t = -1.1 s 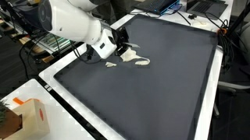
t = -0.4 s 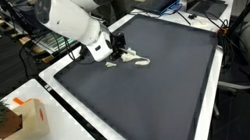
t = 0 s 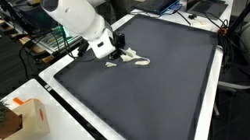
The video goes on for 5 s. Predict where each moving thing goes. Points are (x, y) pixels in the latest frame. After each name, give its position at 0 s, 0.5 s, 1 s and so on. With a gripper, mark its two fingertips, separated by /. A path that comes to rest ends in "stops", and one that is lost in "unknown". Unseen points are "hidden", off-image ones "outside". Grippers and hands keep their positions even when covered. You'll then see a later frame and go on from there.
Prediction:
white dough scraper: (124, 51) (124, 48) (122, 43) (121, 38) (123, 37) (125, 36) (128, 36) (130, 41) (132, 45) (133, 48) (131, 51)
gripper: (124, 54)/(124, 54) (124, 51)/(124, 50) (122, 46)/(122, 46) (121, 42)/(121, 41) (123, 38)/(123, 38) (125, 38)/(125, 38) (129, 41)/(129, 41) (131, 46)/(131, 46) (133, 51)/(134, 50) (134, 53)/(134, 53) (132, 56)/(132, 56)

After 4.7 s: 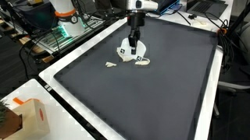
white dough scraper: (133, 49) (130, 52) (127, 53) (126, 53) (127, 52) (127, 49) (128, 42) (128, 36) (128, 28) (126, 20) (125, 18)
gripper: (134, 54)/(134, 54) (131, 57)/(131, 57) (128, 58)/(128, 58) (127, 59)/(127, 58) (127, 58)/(127, 58) (129, 55)/(129, 55) (130, 49)/(130, 49) (130, 41)/(130, 41) (130, 33)/(130, 32) (129, 25)/(129, 25) (127, 23)/(127, 22)

